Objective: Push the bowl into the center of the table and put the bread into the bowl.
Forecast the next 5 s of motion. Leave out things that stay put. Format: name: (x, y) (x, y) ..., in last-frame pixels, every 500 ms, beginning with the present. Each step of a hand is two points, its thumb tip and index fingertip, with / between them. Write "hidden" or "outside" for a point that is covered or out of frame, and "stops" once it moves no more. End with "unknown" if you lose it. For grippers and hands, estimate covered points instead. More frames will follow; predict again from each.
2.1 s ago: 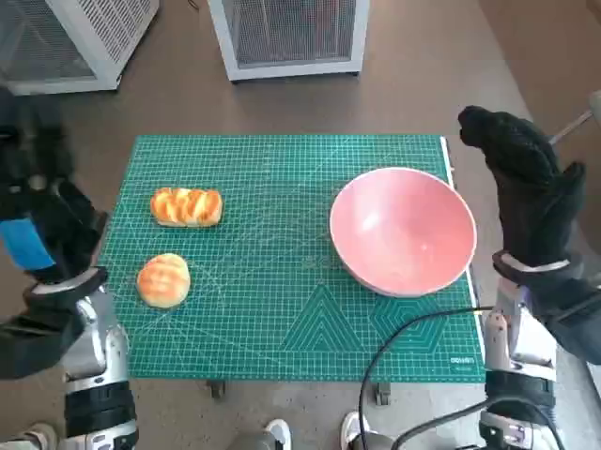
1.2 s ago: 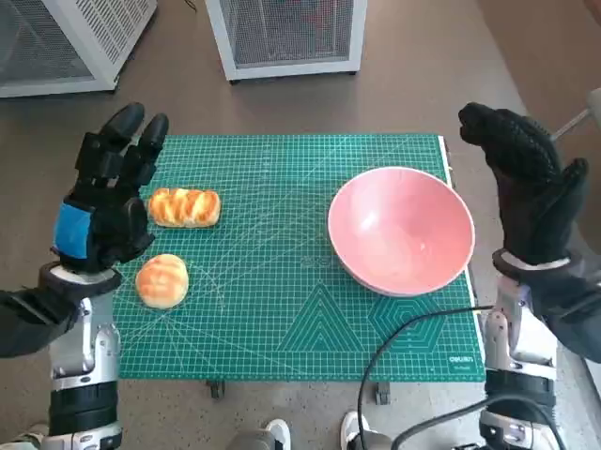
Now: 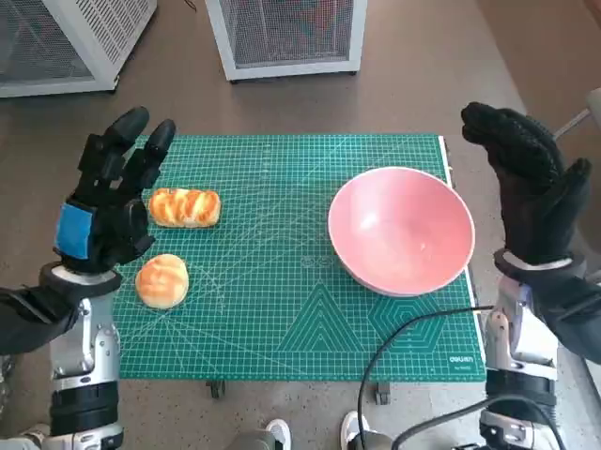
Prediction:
pink bowl: (401, 232) (401, 232) (401, 232) (401, 232) (401, 232) (398, 230) (390, 229) (368, 232) (353, 232) (328, 232) (311, 233)
hand on the left: (152, 239)/(170, 123) (163, 242)/(175, 127) (170, 243)/(180, 130) (170, 243)/(181, 131) (171, 244)/(181, 131) (169, 246)/(178, 133) (165, 248)/(173, 135) (160, 250)/(168, 137) (155, 253)/(161, 138) (149, 255)/(151, 139) (146, 258)/(146, 143)
hand on the right: (584, 161)/(467, 109) (597, 157)/(491, 106) (599, 148)/(512, 102) (582, 152)/(511, 121) (563, 157)/(510, 140) (536, 162)/(489, 151) (508, 165)/(463, 158) (486, 160)/(443, 153) (468, 152)/(425, 147) (440, 142)/(398, 138) (421, 137)/(379, 135)

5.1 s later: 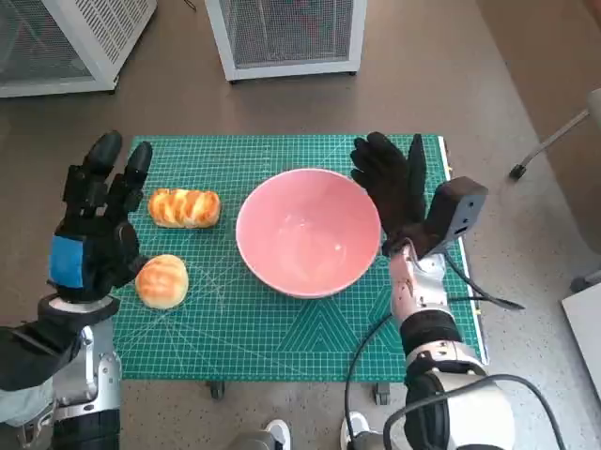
hand on the left: (146, 259)/(146, 144) (143, 259)/(143, 144) (140, 249)/(137, 137) (145, 231)/(141, 119) (152, 212)/(148, 98) (158, 201)/(156, 90) (163, 202)/(166, 103) (171, 212)/(183, 125) (175, 220)/(189, 144) (177, 228)/(192, 160) (177, 234)/(195, 171)
hand on the right: (418, 136)/(376, 134) (452, 117)/(404, 111) (510, 110)/(444, 83) (526, 120)/(444, 87) (530, 134)/(434, 98) (534, 142)/(430, 104) (538, 142)/(434, 104) (540, 141)/(437, 104) (542, 140)/(437, 104) stops

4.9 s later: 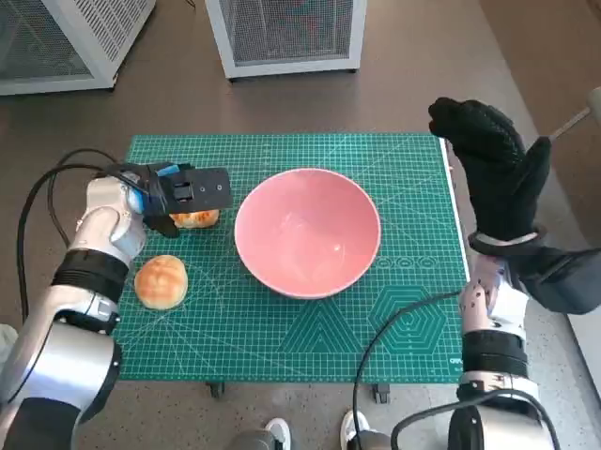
long braided bread: (185, 207) hidden hidden hidden (183, 208) (178, 197) (176, 144) (195, 127) (251, 167) (305, 214) (311, 233)
hand on the left: (177, 233)/(193, 170) (180, 234)/(199, 175) (181, 233)/(201, 179) (182, 232)/(202, 183) (181, 227)/(201, 182) (177, 217)/(195, 173) (173, 167)/(189, 117) (188, 154)/(211, 97) (237, 190)/(273, 137) (285, 231)/(331, 191) (290, 243)/(339, 197)
hand on the right: (545, 139)/(439, 102) (548, 138)/(440, 100) (550, 142)/(441, 102) (553, 147)/(441, 106) (554, 150)/(441, 108) stops

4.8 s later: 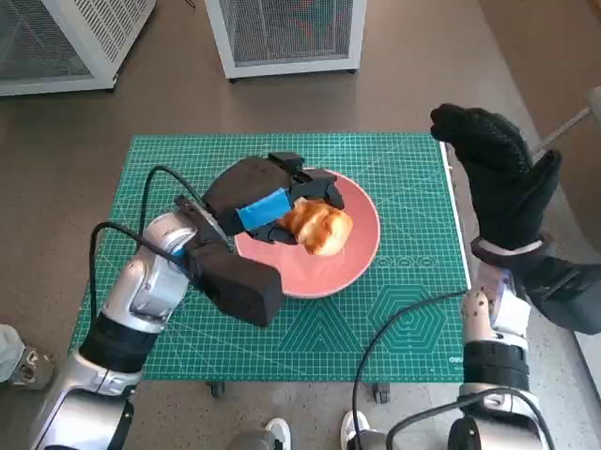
long braided bread: (314, 224) (308, 246) stops
hand on the left: (294, 240)/(340, 202) (284, 247)/(338, 189) (219, 261)/(268, 151) (161, 281)/(205, 132) (128, 328)/(172, 192) (139, 332)/(176, 216) (147, 320)/(181, 216) (152, 310)/(187, 216) (155, 305)/(185, 225) (158, 305)/(186, 240) (159, 303)/(183, 245)
hand on the right: (555, 153)/(439, 110) (557, 157)/(441, 112) (558, 162)/(442, 116) (560, 167)/(443, 120) (561, 172)/(445, 125) (565, 169)/(447, 123) (568, 166)/(449, 122) (573, 166)/(452, 120) (576, 167)/(454, 119) stops

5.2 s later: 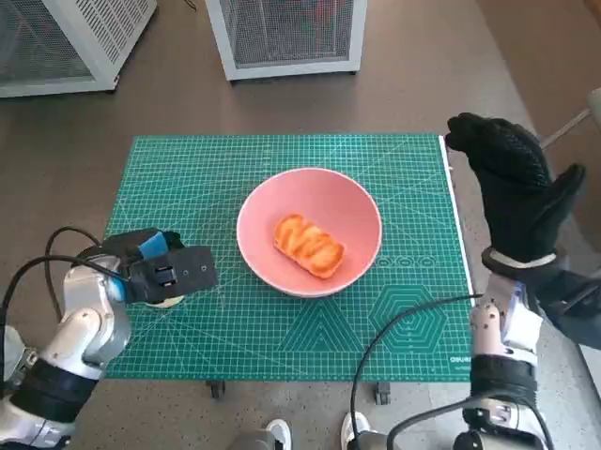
round bread bun: (161, 281) (161, 281) (165, 253) (184, 229) (251, 221) (318, 218) (327, 218) (326, 218) (322, 215) stops
hand on the left: (158, 302)/(181, 245) (158, 303)/(182, 246) (161, 276)/(189, 233) (177, 255)/(209, 202) (236, 242)/(278, 194) (298, 236)/(349, 196) (308, 234)/(361, 194) (309, 235)/(366, 175) (304, 207)/(337, 115) (266, 165)/(259, 48) (216, 168)/(203, 62)
hand on the right: (579, 167)/(455, 118) (579, 167)/(455, 118) (579, 167)/(454, 118) (574, 166)/(451, 120) (567, 164)/(445, 121) (559, 162)/(438, 121) (559, 163)/(437, 122) (560, 162)/(438, 121) (562, 161)/(438, 118) (567, 160)/(441, 114) (570, 158)/(443, 111)

